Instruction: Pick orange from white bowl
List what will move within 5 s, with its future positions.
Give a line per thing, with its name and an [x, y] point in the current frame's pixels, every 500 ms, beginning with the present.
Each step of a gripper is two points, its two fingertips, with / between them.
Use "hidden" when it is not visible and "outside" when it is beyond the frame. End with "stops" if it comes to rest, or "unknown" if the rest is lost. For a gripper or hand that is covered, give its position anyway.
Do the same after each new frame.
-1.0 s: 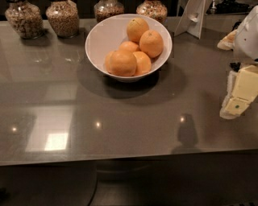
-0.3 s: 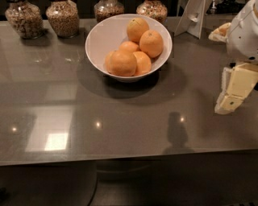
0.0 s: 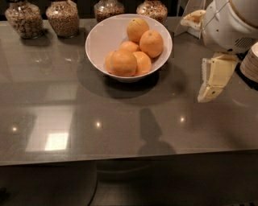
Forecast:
robot gripper: [181, 23]/[200, 101] [133, 18]/[178, 89] [113, 17]/[171, 82] [107, 18]/[168, 79] [90, 20]/[160, 70] [77, 36]/[144, 60] [79, 42]/[139, 58] [89, 47]/[142, 60] [99, 52]/[144, 62] [102, 57]/[146, 68] [104, 61]/[141, 70]

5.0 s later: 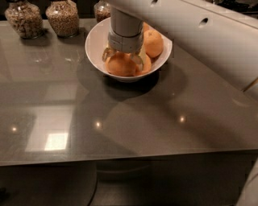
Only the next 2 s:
robot gripper: [104, 61]/[141, 70] [104, 63]/[139, 72] [106, 64]/[138, 73] [106, 62]/[138, 71] [107, 56]/[141, 67]

